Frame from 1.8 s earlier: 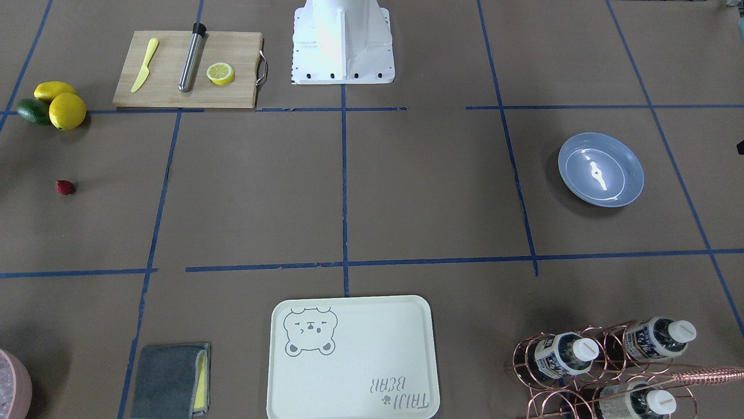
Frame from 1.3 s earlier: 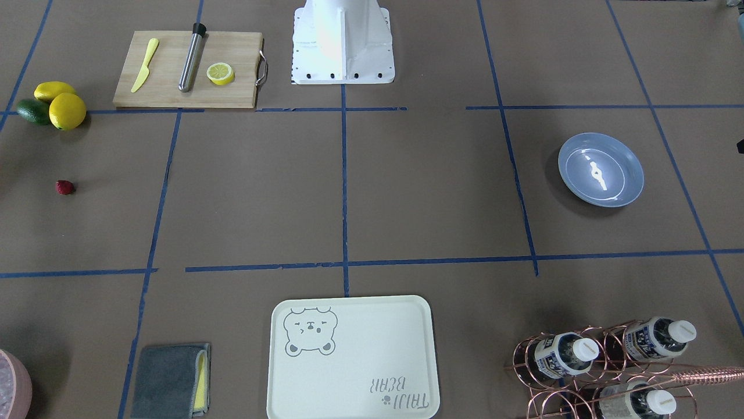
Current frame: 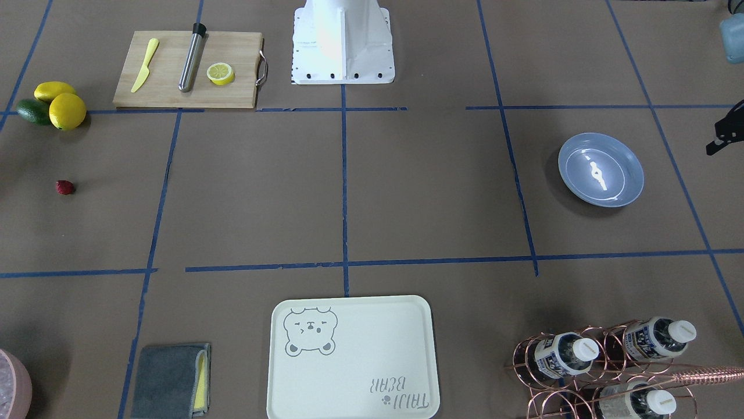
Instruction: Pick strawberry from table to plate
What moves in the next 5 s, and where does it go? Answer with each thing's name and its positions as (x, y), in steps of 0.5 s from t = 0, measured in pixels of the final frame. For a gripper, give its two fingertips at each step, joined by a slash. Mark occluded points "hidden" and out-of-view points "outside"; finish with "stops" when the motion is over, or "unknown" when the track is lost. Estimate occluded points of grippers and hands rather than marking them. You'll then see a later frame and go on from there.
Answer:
blue plate: (601, 170) (601, 170) (601, 170) (601, 170) (601, 170) (593, 170) (562, 171) (531, 172) (479, 174) (419, 177) (359, 180)
robot's left gripper: outside/(710, 152) (715, 181)/(675, 168) (685, 184)/(647, 175) (664, 180)/(629, 172) (649, 178)/(621, 171) (633, 176)/(629, 175) (615, 172)/(613, 171) (581, 173)/(580, 172) (490, 167)/(488, 166) (399, 164)/(397, 163) (385, 179)/(383, 179)

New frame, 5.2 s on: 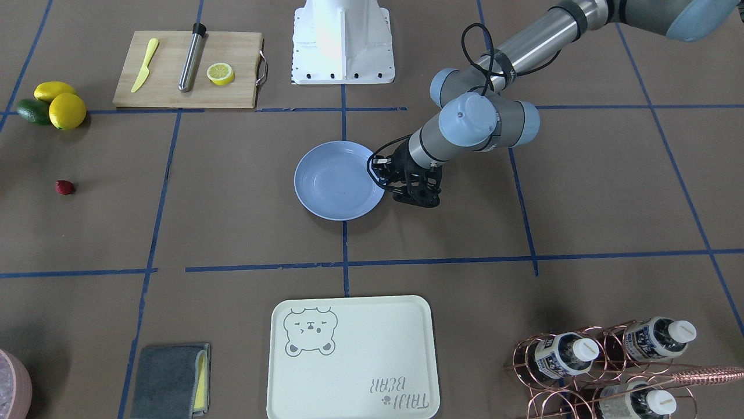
red strawberry: (65, 187) (65, 187) (65, 187) (65, 187) (65, 187) (65, 187) (65, 187) (66, 187) (67, 187) (120, 185) (197, 180)
robot's left gripper: (383, 181)/(381, 180) (385, 182)/(375, 179) (410, 185)/(374, 172) (430, 182)/(393, 168) (436, 184)/(399, 170) (437, 185)/(400, 171) (437, 185)/(400, 171) (437, 185)/(401, 172) (439, 186)/(402, 172) (453, 182)/(417, 169) (472, 183)/(435, 168)
robot's right gripper: outside outside outside (16, 185)/outside (46, 184)/(0, 193) (61, 184)/(19, 190) (81, 185)/(41, 191) (77, 190)/(52, 194) (77, 190)/(62, 193) (130, 188)/(116, 191) (259, 184)/(246, 185)

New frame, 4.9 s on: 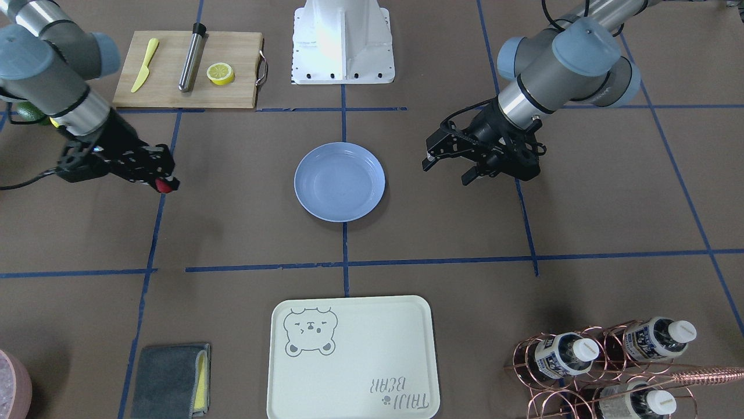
red strawberry: (164, 184) (306, 166) (328, 168) (334, 173) (340, 178) stops
robot's left gripper: (468, 183)/(431, 168) (482, 186)/(446, 169) (486, 186)/(449, 170) (486, 187)/(450, 171) (486, 187)/(450, 171) (486, 187)/(450, 171) (487, 187)/(450, 171) (493, 188)/(456, 173) (567, 200)/(527, 181) (664, 210)/(618, 188) outside/(725, 193)
robot's right gripper: (228, 187)/(215, 189) (326, 171)/(313, 171) (346, 177)/(332, 177) (348, 182)/(335, 182) (347, 186)/(334, 185) (346, 188)/(333, 186) (350, 188)/(329, 185) (353, 187)/(315, 182) (290, 183)/(247, 180) (185, 197)/(137, 199) (65, 199)/(10, 204)

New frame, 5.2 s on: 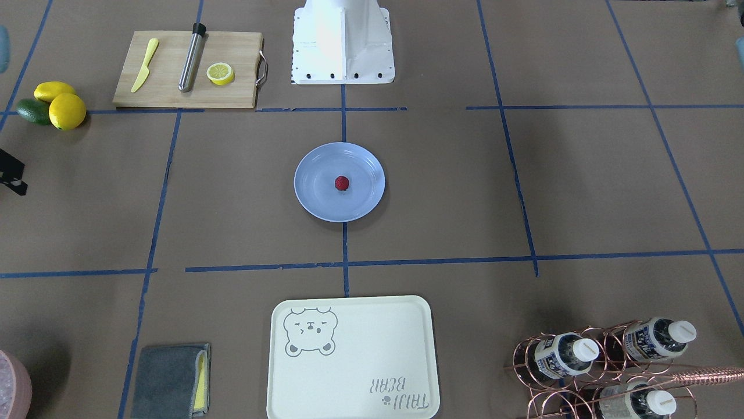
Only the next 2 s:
robot's right gripper: (24, 192)/outside outside outside stops

